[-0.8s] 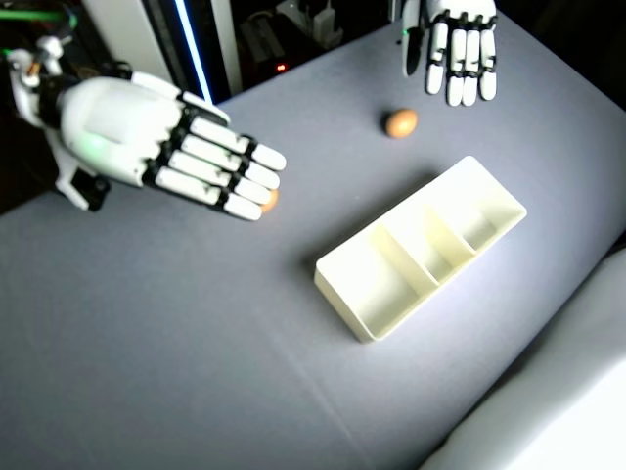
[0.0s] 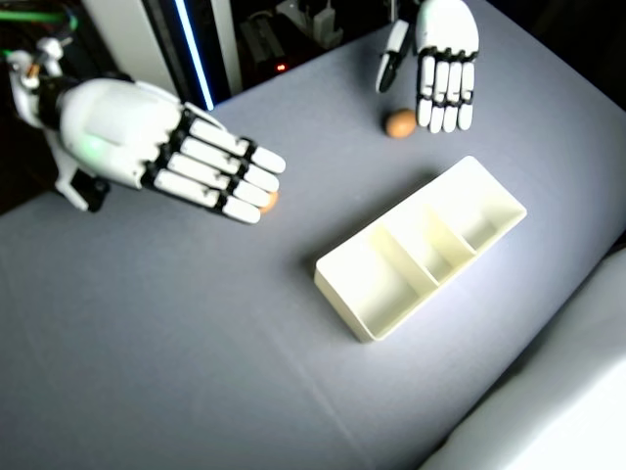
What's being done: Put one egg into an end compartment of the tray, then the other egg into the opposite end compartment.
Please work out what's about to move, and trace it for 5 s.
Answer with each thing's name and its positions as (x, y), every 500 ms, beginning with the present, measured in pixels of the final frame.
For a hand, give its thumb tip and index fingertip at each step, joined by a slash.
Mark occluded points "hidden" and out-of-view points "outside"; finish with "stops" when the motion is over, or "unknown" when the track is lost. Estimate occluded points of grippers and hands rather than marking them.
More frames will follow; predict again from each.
brown egg: (400, 123) (399, 119) (397, 115) (425, 139) (453, 163) (476, 186) (478, 206) (480, 215) stops
left robot hand: (226, 132)/(284, 166) (225, 134)/(282, 168) (224, 136)/(281, 170) (224, 137)/(281, 171) (224, 138)/(281, 172) (225, 141)/(282, 174) (229, 158)/(287, 184) (240, 177)/(292, 196) (254, 195)/(286, 208) (274, 160)/(309, 164) (356, 206)/(390, 212)
right robot hand: (380, 91)/(424, 124) (382, 101)/(413, 129) (384, 111)/(402, 133) (412, 130)/(436, 159) (439, 149)/(470, 186) (458, 157)/(496, 197) (443, 118)/(492, 149) (437, 92)/(486, 115) (434, 79)/(476, 99) (424, 77)/(462, 104) (433, 78)/(464, 104)

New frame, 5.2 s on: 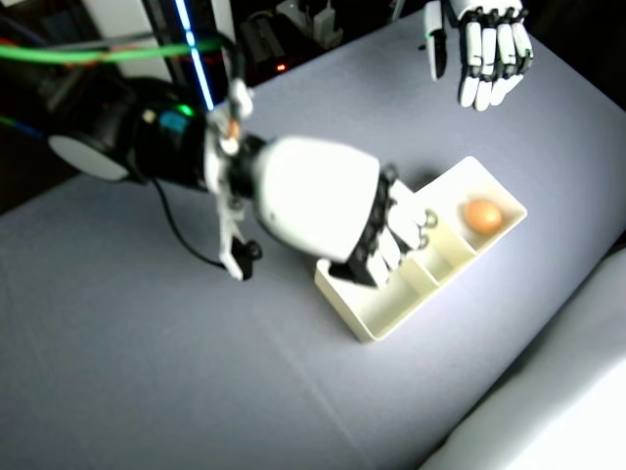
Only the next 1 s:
brown egg: hidden (379, 286) (379, 310)
left robot hand: (389, 225)/(423, 231) (388, 213)/(465, 232) (337, 119)/(413, 126)
right robot hand: (436, 78)/(466, 105) (431, 75)/(465, 104) (434, 68)/(474, 89)

